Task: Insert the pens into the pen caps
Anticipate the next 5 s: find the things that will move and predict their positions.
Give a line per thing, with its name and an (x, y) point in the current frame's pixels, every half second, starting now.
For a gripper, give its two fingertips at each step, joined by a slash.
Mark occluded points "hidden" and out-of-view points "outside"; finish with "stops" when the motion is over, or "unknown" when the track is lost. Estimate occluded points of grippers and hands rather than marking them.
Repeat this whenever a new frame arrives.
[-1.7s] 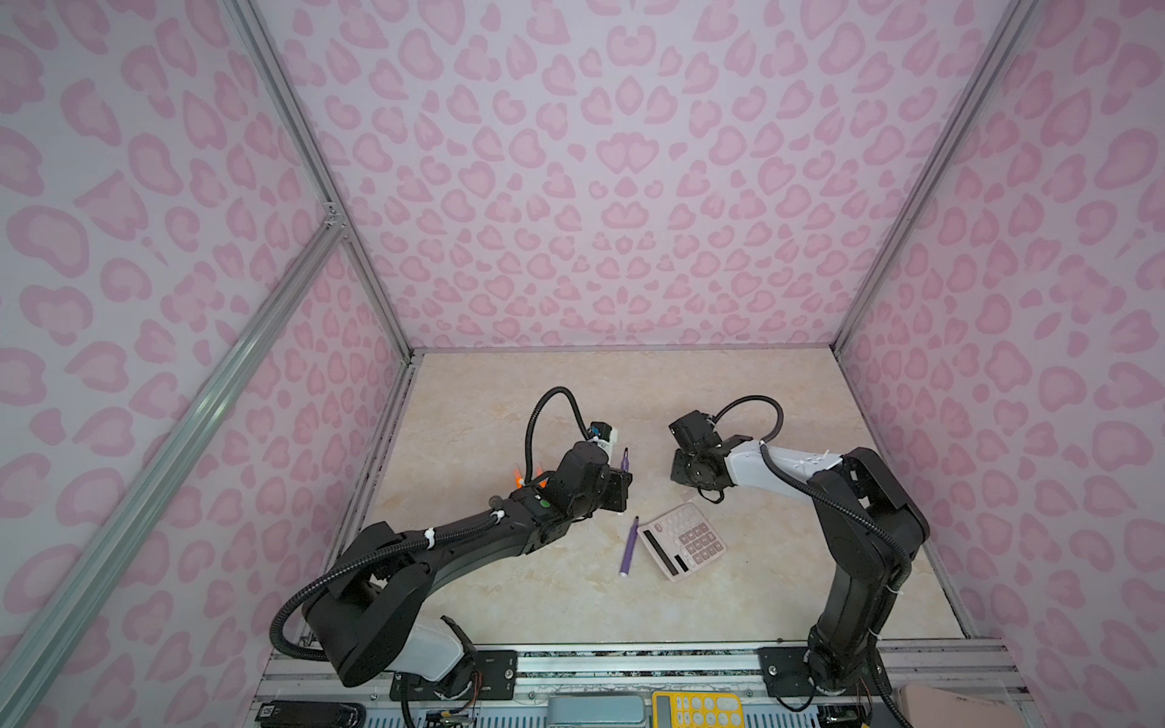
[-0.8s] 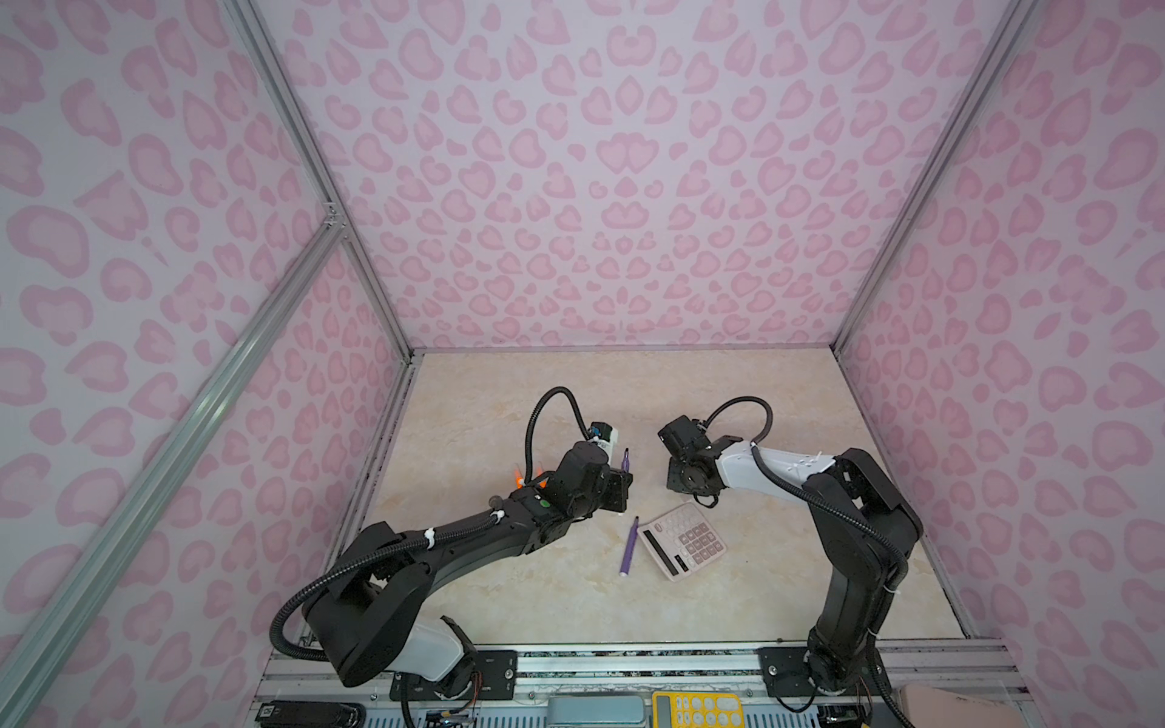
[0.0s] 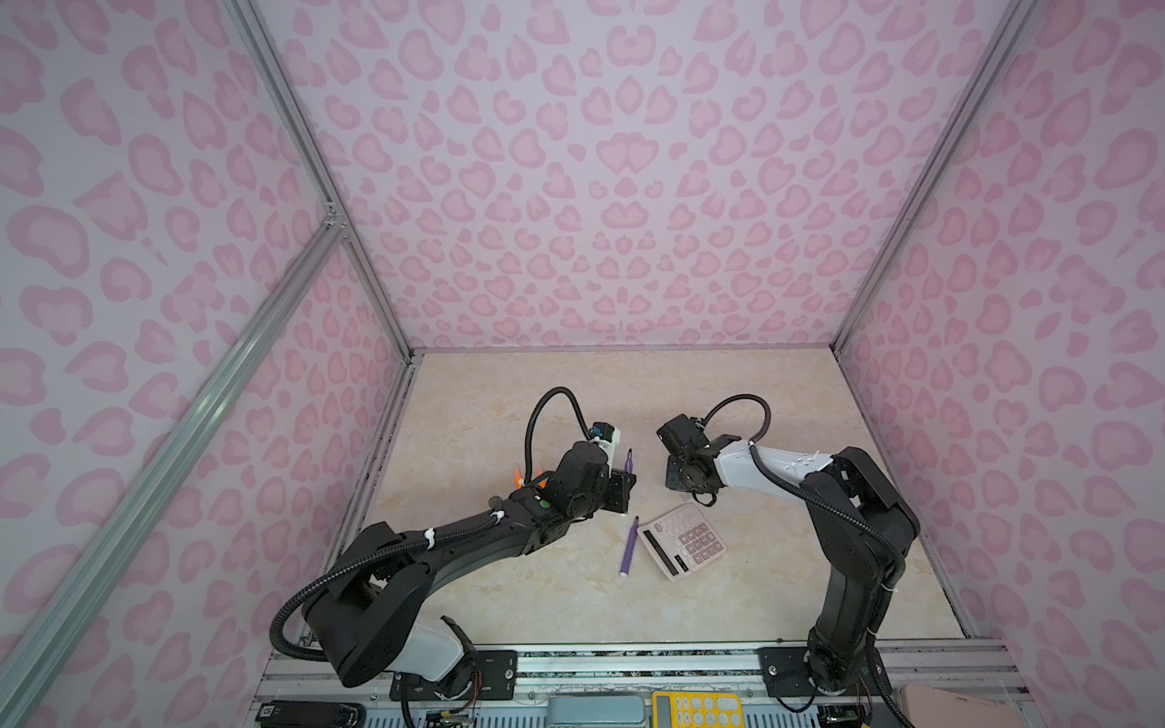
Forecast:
purple pen: (626, 477) (654, 492) (681, 508) (682, 508) (676, 505) (667, 501) (656, 499) (645, 502) (632, 503) stops
robot's left gripper: (630, 479)/(636, 480) (666, 493)/(672, 496) (685, 505)/(690, 509) (689, 510)/(694, 513) (680, 501)/(685, 503) (675, 497)/(680, 500) (659, 495)/(664, 497) (654, 502)/(659, 504) (641, 492)/(646, 494) (635, 496)/(641, 498) (646, 499)/(651, 501)
robot's right gripper: (684, 479)/(689, 480) (701, 467)/(705, 468) (719, 450)/(722, 452) (703, 446)/(706, 447) (687, 452)/(690, 453) (678, 456)/(682, 457) (662, 462)/(665, 462) (657, 472)/(660, 473) (641, 460)/(643, 461) (633, 465)/(634, 464) (644, 467)/(645, 466)

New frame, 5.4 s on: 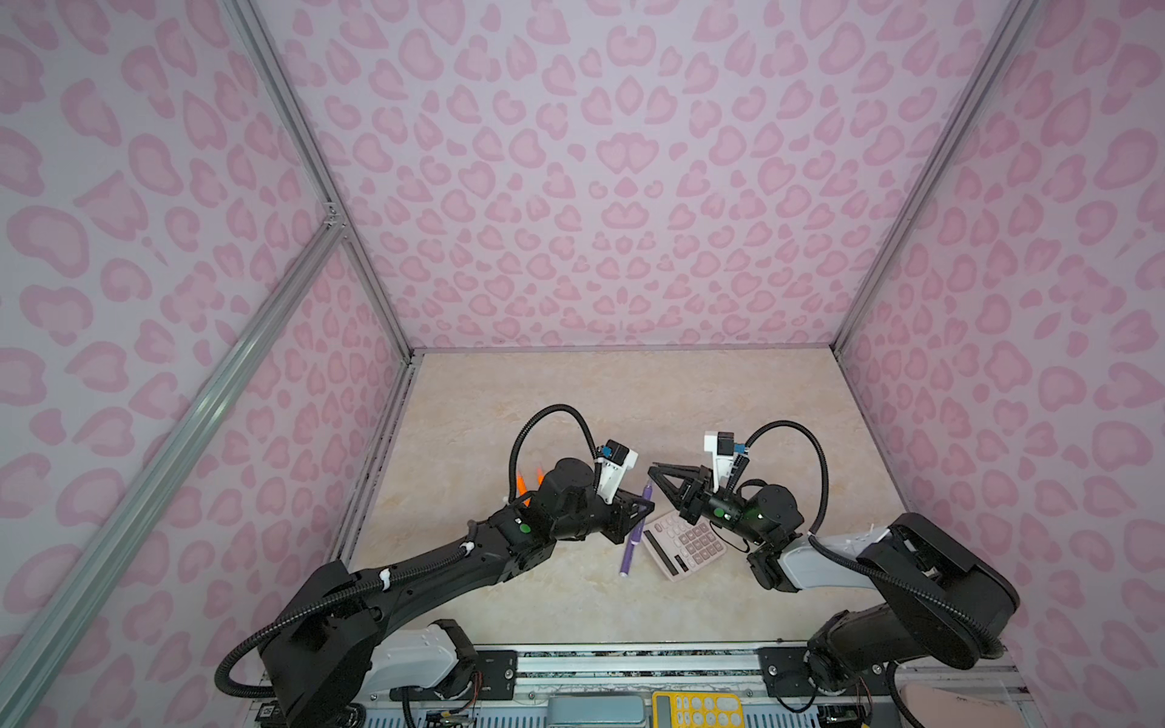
purple pen: (639, 510) (643, 510) (648, 506) (656, 504) (663, 504) (662, 504) (649, 506) (632, 509) (625, 513) (622, 514) (617, 506)
robot's left gripper: (650, 504)/(655, 507) (654, 497)/(659, 501) (661, 488)/(667, 492) (666, 488)/(671, 492) (673, 492)/(678, 495) (673, 492)/(678, 496) (655, 494)/(661, 497) (637, 498)/(642, 501) (629, 504)/(634, 508) (628, 511)/(633, 514) (611, 468)/(618, 469)
robot's right gripper: (650, 471)/(651, 469) (648, 481)/(655, 472) (649, 466)/(663, 457) (657, 461)/(673, 455) (662, 452)/(676, 449) (666, 451)/(667, 451) (651, 459)/(654, 458) (634, 465)/(636, 464) (625, 473)/(627, 473) (627, 480)/(629, 481) (642, 481)/(658, 483)

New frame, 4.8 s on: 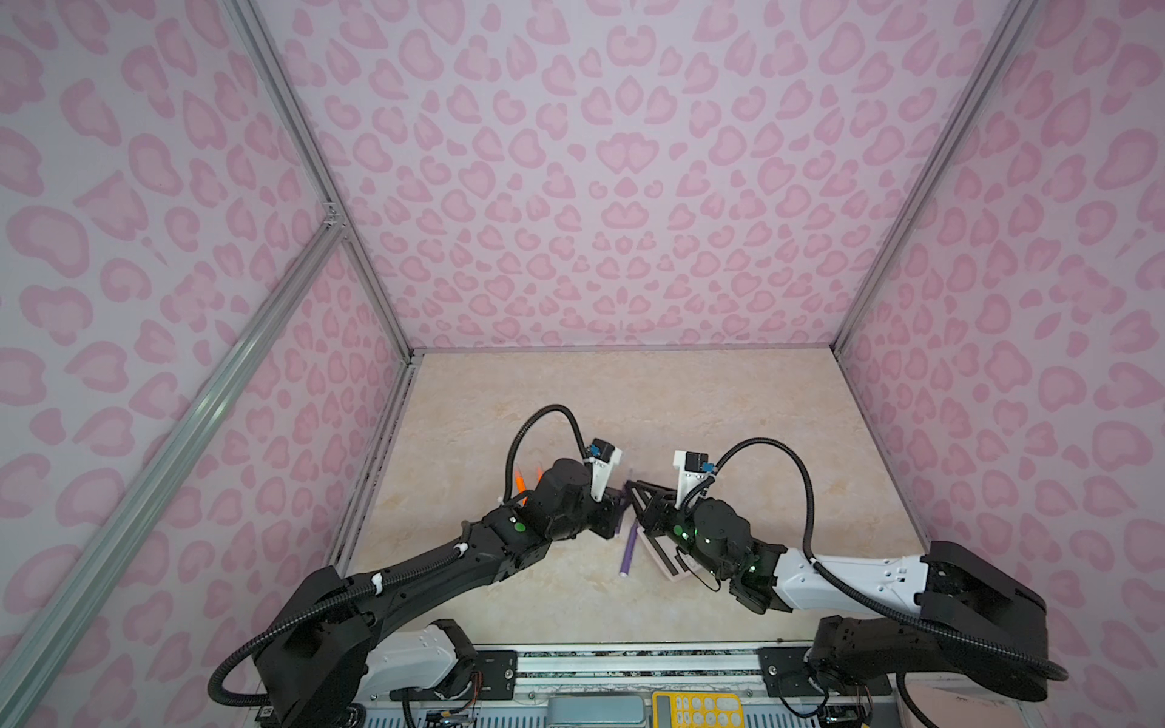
purple pen: (617, 506) hidden (595, 488) stops
robot's left gripper: (627, 497)/(632, 499) (603, 467)/(610, 467) (593, 485)/(600, 485) (594, 482)/(600, 483) (585, 484)/(600, 486) (621, 529)/(635, 536) (622, 534)/(640, 544) (615, 538)/(634, 548) (615, 537)/(633, 547) (616, 540)/(625, 546) (617, 539)/(622, 542)
robot's right gripper: (628, 483)/(636, 483) (678, 471)/(696, 476) (687, 472)/(707, 478) (687, 472)/(706, 479) (692, 468)/(712, 475) (716, 462)/(736, 471) (723, 465)/(744, 475) stops

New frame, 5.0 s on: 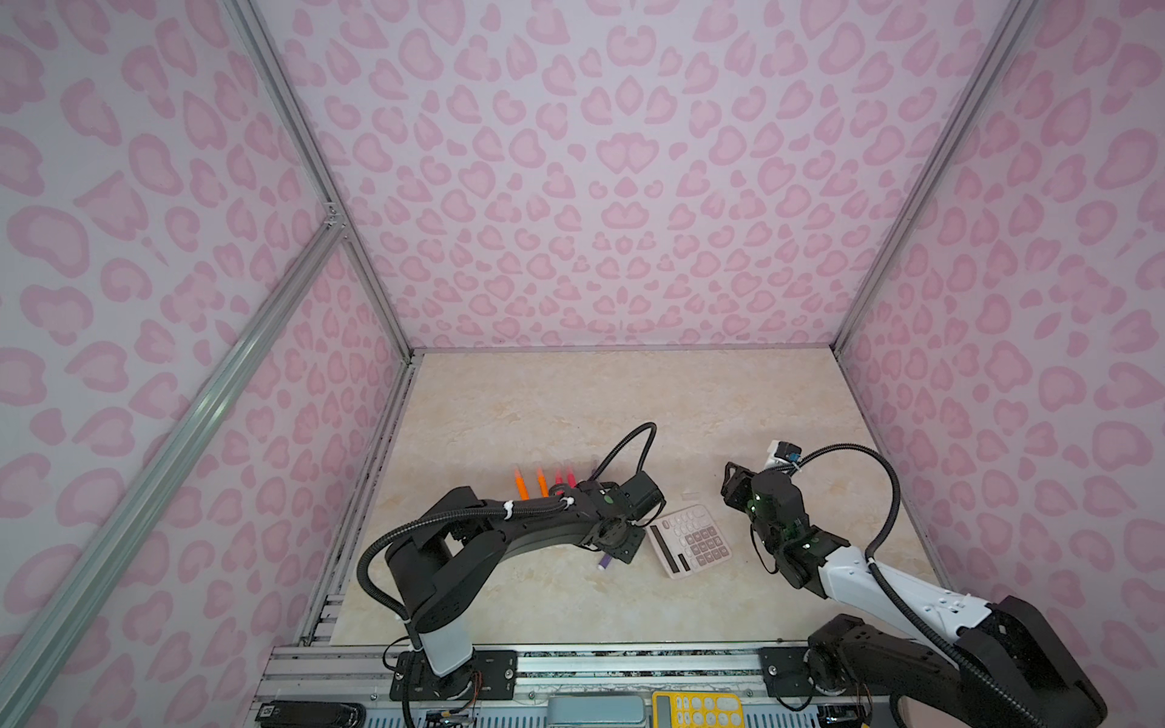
purple pen: (619, 542) hidden (606, 462) (606, 464) (606, 465) (606, 466) (606, 466) hidden hidden hidden hidden
robot's left gripper: (617, 539)/(622, 542) (607, 461)/(613, 462) (605, 462)/(611, 463) (608, 460)/(613, 462) (614, 461)/(619, 463) (615, 461)/(620, 463) (616, 466)/(624, 469) (607, 461)/(614, 464) (578, 459)/(585, 459) stops
robot's right gripper: (729, 465)/(750, 474) (724, 393)/(741, 406) (658, 423)/(675, 429) (614, 435)/(630, 438) (604, 436)/(614, 438) (607, 436)/(609, 436) (598, 440)/(601, 440) (595, 437)/(609, 437) (675, 405)/(697, 417) (699, 465)/(722, 486) (681, 480)/(704, 500)

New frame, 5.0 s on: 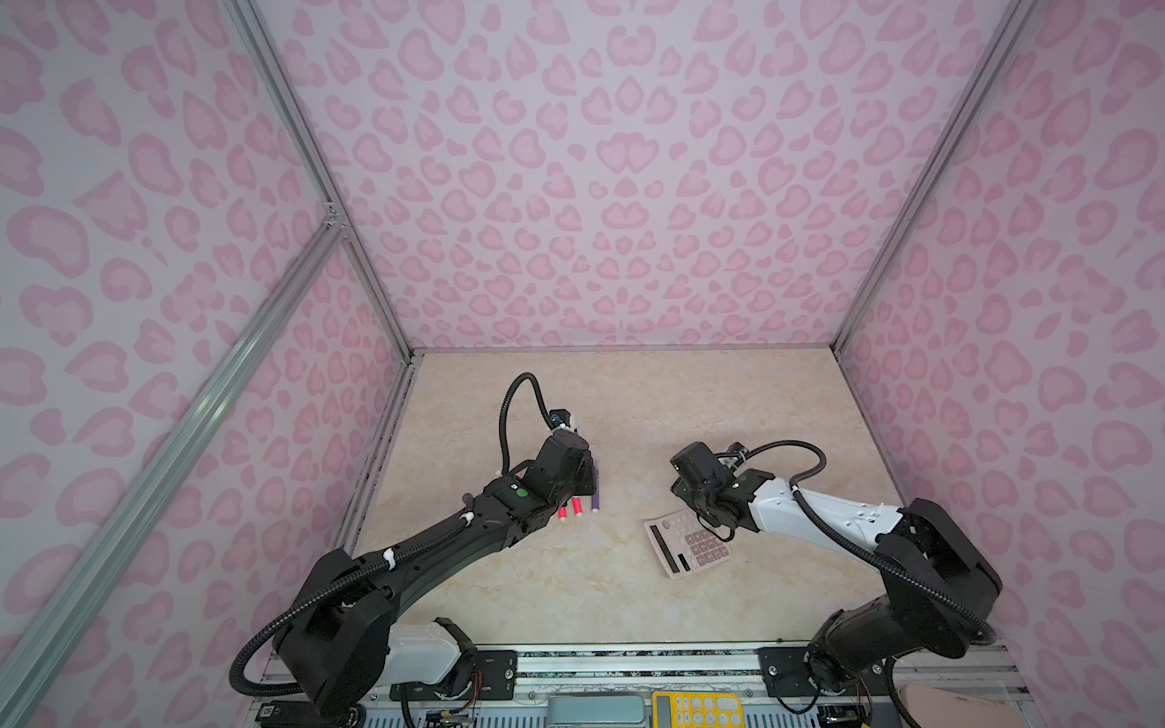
robot's right gripper: (682, 481)/(705, 501) (675, 477)/(697, 493) stops

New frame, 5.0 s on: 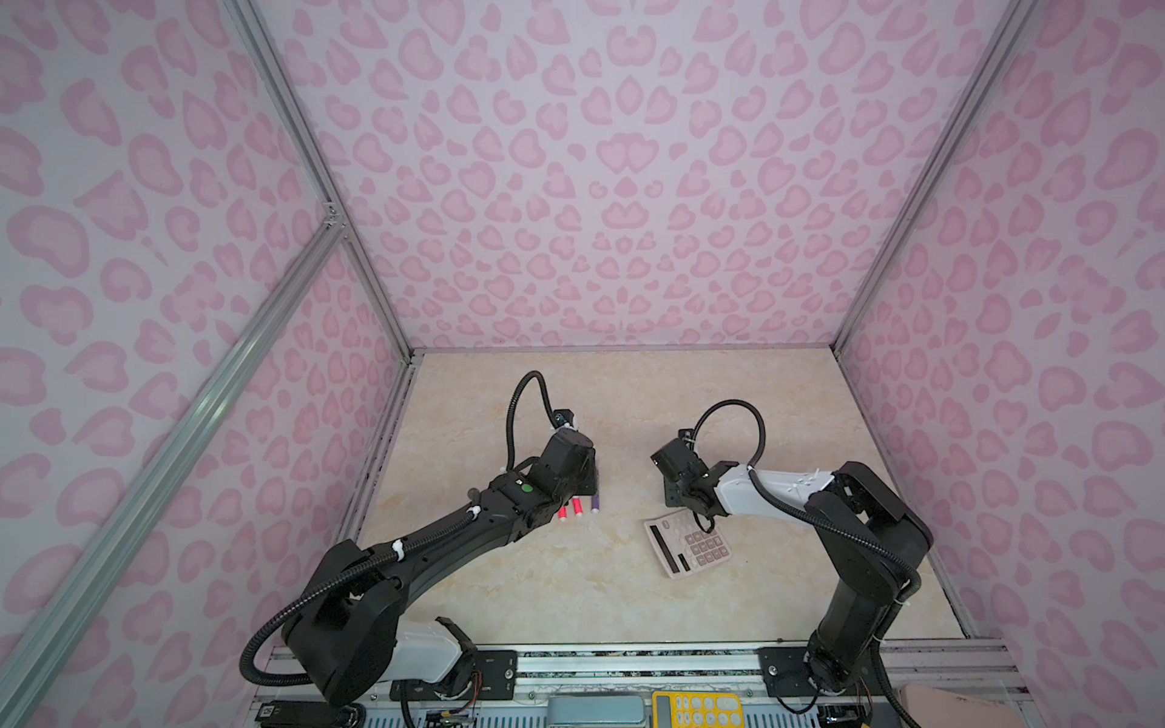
purple pen: hidden hidden hidden hidden hidden hidden hidden (630, 477) (648, 486) stops
robot's left gripper: (579, 463)/(586, 463) (578, 462)/(586, 461) (578, 461)/(586, 461) (578, 461)/(586, 461) (578, 461)/(586, 461) (578, 460)/(586, 460) (607, 468)/(614, 470) (641, 480)/(647, 483) (658, 492)/(664, 495) stops
robot's right gripper: (679, 486)/(692, 486) (680, 487)/(691, 487) (681, 492)/(692, 491) (679, 487)/(689, 486) (681, 489)/(690, 488) (681, 489)/(688, 488) (691, 455)/(696, 456) (689, 431)/(693, 432) (686, 431)/(690, 431) (668, 436)/(672, 436) (659, 442)/(662, 442)

